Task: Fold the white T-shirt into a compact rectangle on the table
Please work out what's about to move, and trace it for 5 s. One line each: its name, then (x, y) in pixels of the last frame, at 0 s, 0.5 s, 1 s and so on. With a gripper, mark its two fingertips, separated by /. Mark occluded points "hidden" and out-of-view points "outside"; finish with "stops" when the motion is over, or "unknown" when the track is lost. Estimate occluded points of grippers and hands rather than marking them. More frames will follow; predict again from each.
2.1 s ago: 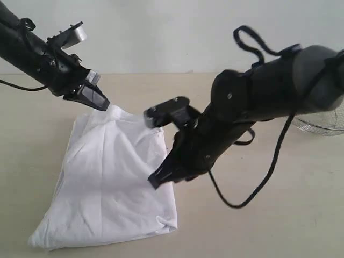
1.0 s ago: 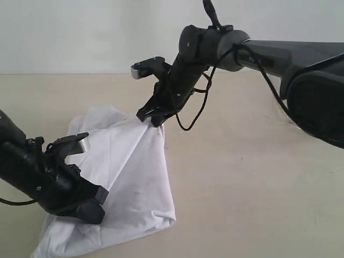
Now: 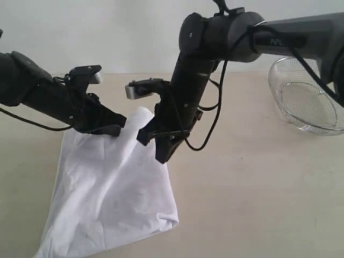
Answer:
robot's left gripper: (118, 133)/(120, 133) (101, 139)/(103, 139) (99, 140)/(101, 140) (87, 114)/(88, 114) (90, 195)/(92, 195) (86, 135)/(88, 136) (83, 112)/(85, 112) (91, 107)/(92, 107) (90, 119)/(92, 120) (81, 125)/(82, 125) (62, 95)/(64, 95)
robot's right gripper: (160, 162)/(160, 162) (153, 206)/(154, 206) (160, 217)/(160, 217) (162, 168)/(162, 168) (150, 140)/(150, 140) (148, 135)/(148, 135) (156, 172)/(156, 172) (159, 208)/(159, 208) (150, 213)/(150, 213) (153, 221)/(154, 221) (152, 219)/(152, 219)

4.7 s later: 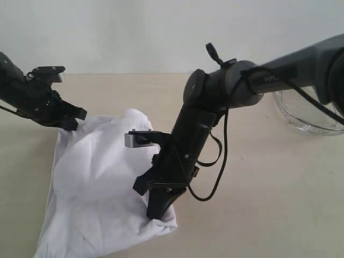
white T-shirt: (107, 188) (107, 187) (107, 187) (107, 187) (104, 167) (102, 133) (100, 120) stops
robot's left gripper: (74, 127)/(76, 128) (78, 126)/(79, 126) (87, 204)/(89, 204) (82, 216)/(84, 216) (86, 186)/(88, 185) (80, 145)/(82, 144) (60, 130)/(62, 130) (59, 129)/(61, 129) (36, 88)/(37, 88) (41, 101)/(43, 101) (12, 171)/(14, 171)
robot's right gripper: (153, 221)/(153, 221) (148, 163)/(148, 163) (151, 179)/(151, 179) (155, 203)/(155, 203) (143, 185)/(143, 185) (143, 144)/(143, 144) (141, 133)/(141, 133) (140, 131)/(140, 131) (151, 104)/(151, 104) (163, 104)/(163, 104) (203, 128)/(203, 128)

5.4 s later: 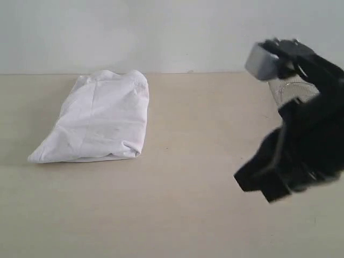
robot's right gripper: (239, 180)/(239, 180) (268, 203)/(268, 203) (275, 178)/(275, 178) outside outside outside outside stops

